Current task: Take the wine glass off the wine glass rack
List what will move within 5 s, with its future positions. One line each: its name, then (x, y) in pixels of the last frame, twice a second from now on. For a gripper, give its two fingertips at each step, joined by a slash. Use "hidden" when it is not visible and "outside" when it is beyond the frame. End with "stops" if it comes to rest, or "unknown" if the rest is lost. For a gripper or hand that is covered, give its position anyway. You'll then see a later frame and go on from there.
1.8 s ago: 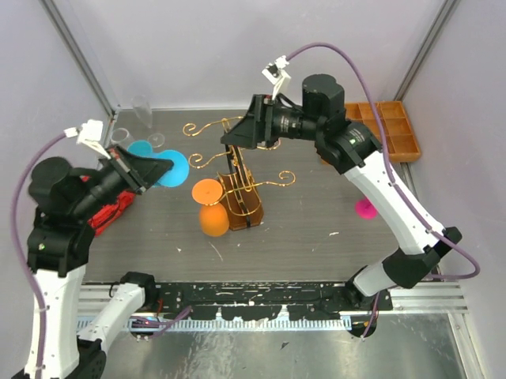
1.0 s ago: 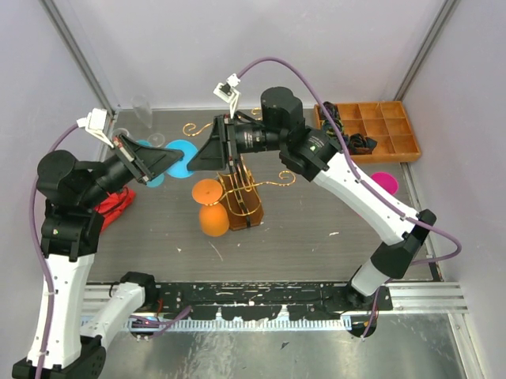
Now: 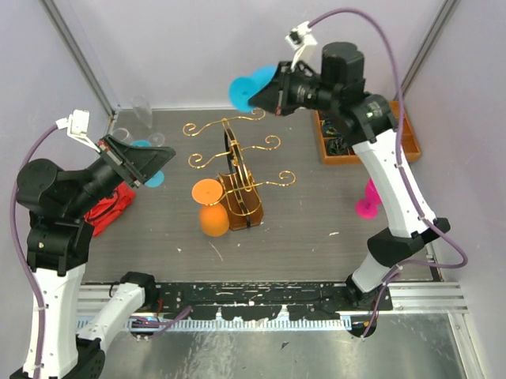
blue plastic wine glass: (256, 88) (339, 103) (384, 125) (384, 151) (384, 167) (373, 166) (364, 164) (362, 165) (353, 165) (348, 169) (347, 171)
robot's left gripper: (173, 148)/(175, 148) (174, 151)/(176, 151) (173, 155)/(176, 155) (172, 156)/(176, 156) (172, 158)/(176, 158) (171, 158)/(175, 158) (170, 161)/(175, 161) stops
robot's right gripper: (248, 103)/(248, 103) (334, 114)/(334, 114) (351, 144)/(351, 144) (361, 161)/(361, 161) (356, 182)/(357, 182) (355, 184)/(355, 184) (348, 185)/(348, 184) (346, 185)/(346, 185) (340, 189)/(343, 185) (324, 192)/(331, 186) (302, 197)/(312, 192)

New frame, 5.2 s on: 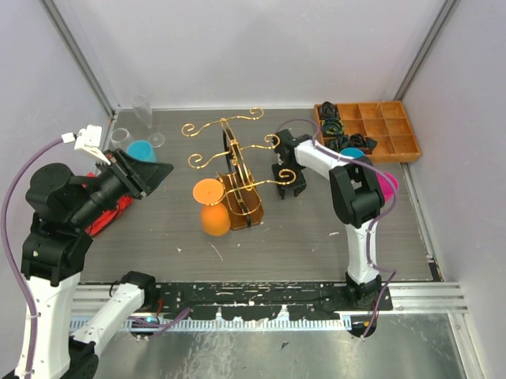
orange plastic wine glass: (211, 208) (211, 208) (210, 207) (208, 206) (208, 204) (206, 204) (206, 201) (214, 183) (211, 163) (209, 158) (208, 153)
robot's left gripper: (166, 164)/(173, 163) (177, 186)/(188, 182) (189, 194)/(197, 189) (199, 187)/(202, 184) (206, 184)/(207, 182) (204, 184)/(204, 184) (202, 190)/(202, 190) (208, 163)/(208, 163) (198, 158)/(198, 158) (196, 162)/(196, 162) (197, 168)/(197, 168)
robot's right gripper: (284, 198)/(296, 195) (284, 193)/(296, 193) (287, 193)/(299, 193) (292, 194)/(303, 195) (296, 192)/(307, 193) (298, 182)/(309, 183) (301, 176)/(312, 178) (303, 157)/(315, 159) (298, 124)/(323, 131) (226, 149)/(234, 171) (211, 136)/(215, 164)

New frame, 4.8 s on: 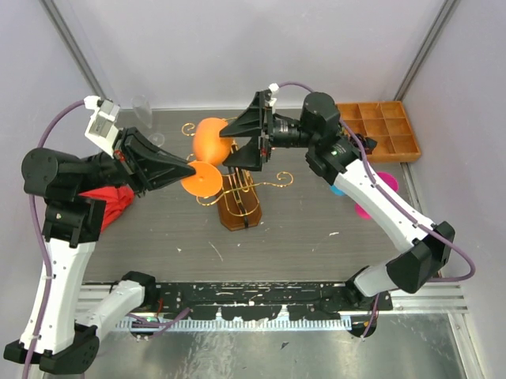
orange plastic wine glass: (208, 154) (210, 152) (210, 150) (210, 143) (271, 110) (324, 110) (331, 134) (322, 147) (311, 157) (305, 162) (304, 162)
robot's left gripper: (196, 167)/(196, 167) (199, 167)/(199, 167) (199, 166)/(199, 166) (199, 160)/(198, 178) (192, 165)/(194, 185) (191, 167)/(194, 186) (191, 168)/(193, 186) (191, 168)/(194, 185) (188, 167)/(191, 181) (187, 163)/(191, 176) (188, 162)/(192, 174)
robot's right gripper: (219, 135)/(222, 162) (207, 131)/(211, 160) (206, 129)/(209, 157) (208, 121)/(210, 148) (264, 93)/(275, 112) (323, 96)/(346, 110) (326, 125)/(352, 132) (314, 142)/(338, 146) (299, 148)/(322, 149) (297, 150)/(319, 149) (290, 151)/(314, 149)

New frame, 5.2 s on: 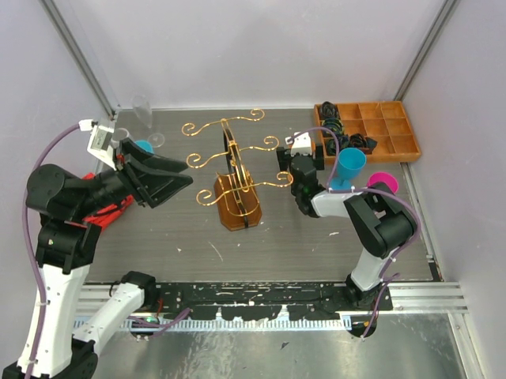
robot's left gripper: (189, 164)/(193, 175) (188, 165)/(193, 177) (191, 168)/(197, 177) (189, 167)/(195, 176) (191, 168)/(196, 174) (191, 168)/(197, 175) (189, 171)/(195, 178) (196, 176)/(196, 176) (191, 180)/(198, 187) (188, 186)/(197, 186) (170, 190)/(182, 186)
robot's right gripper: (289, 152)/(315, 150) (292, 147)/(319, 145) (297, 136)/(327, 135) (300, 117)/(332, 115) (301, 122)/(333, 119) (298, 121)/(324, 118) (302, 122)/(302, 122) (297, 127)/(297, 127) (288, 135)/(300, 133) (279, 147)/(279, 147) (284, 148)/(284, 148)

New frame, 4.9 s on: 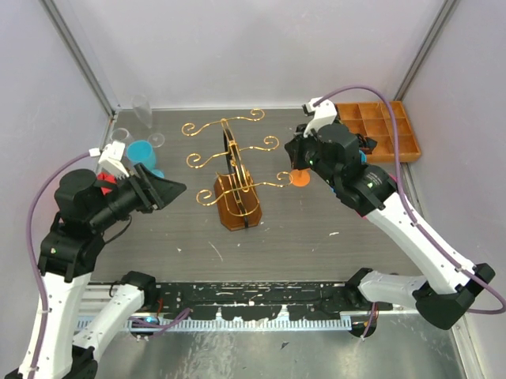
robot's left gripper: (175, 186)/(186, 184) (162, 203)/(178, 195) (162, 192)/(180, 185) (164, 182)/(184, 177) (164, 183)/(185, 181) (179, 173)/(198, 182) (188, 168)/(203, 190) (183, 168)/(200, 191) (190, 170)/(204, 196) (191, 176)/(202, 203) (161, 166)/(186, 171)
robot's right gripper: (287, 145)/(287, 145) (286, 152)/(287, 152) (290, 150)/(292, 150) (296, 149)/(311, 148) (298, 151)/(313, 151) (297, 153)/(313, 153) (298, 155)/(314, 155) (298, 155)/(314, 155) (297, 155)/(313, 155) (295, 156)/(312, 156) (291, 157)/(311, 157)

